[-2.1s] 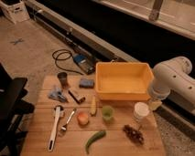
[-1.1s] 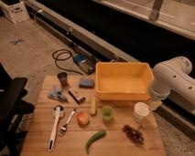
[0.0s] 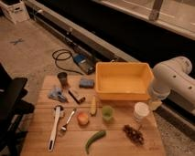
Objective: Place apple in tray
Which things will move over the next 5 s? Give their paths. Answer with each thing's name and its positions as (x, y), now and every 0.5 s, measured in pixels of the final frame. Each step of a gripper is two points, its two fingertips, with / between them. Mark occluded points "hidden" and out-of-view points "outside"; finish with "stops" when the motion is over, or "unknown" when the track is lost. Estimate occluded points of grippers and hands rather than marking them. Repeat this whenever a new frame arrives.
robot's right gripper: (150, 111)/(146, 93) (150, 111)/(146, 93) (139, 110)/(131, 93) (132, 109)/(124, 92) (132, 109)/(124, 92) (132, 109)/(124, 92) (132, 109)/(124, 92) (132, 109)/(124, 92) (132, 109)/(124, 92) (133, 108)/(125, 91) (134, 106)/(125, 91)

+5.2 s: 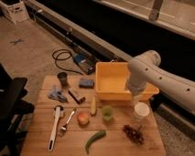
red-yellow apple: (83, 118) (83, 118) (83, 118) (83, 118) (83, 118) (83, 118) (83, 118) (83, 118) (83, 119) (84, 114) (86, 97)
robot's right gripper: (134, 106)/(125, 91) (120, 106)/(109, 91) (107, 108)/(95, 94) (106, 109)/(94, 95) (95, 117)/(83, 103) (87, 122)/(74, 110) (85, 125)/(72, 114) (85, 126)/(73, 116) (82, 125)/(78, 121) (81, 120)/(80, 120) (80, 107)/(79, 106)

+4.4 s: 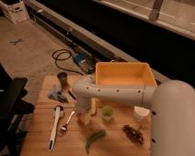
red-yellow apple: (83, 118) (86, 100) (91, 81) (107, 68) (116, 72) (118, 76) (119, 77) (119, 78) stops
robot's right gripper: (81, 122)/(80, 121) (80, 110)/(79, 109) (87, 86)/(86, 85) (105, 71)/(104, 70) (113, 75)/(113, 74) (116, 81)/(115, 79) (116, 81)/(115, 79) (115, 81)/(115, 79) (116, 81)/(115, 79) (117, 83)/(115, 79) (118, 88)/(113, 74)

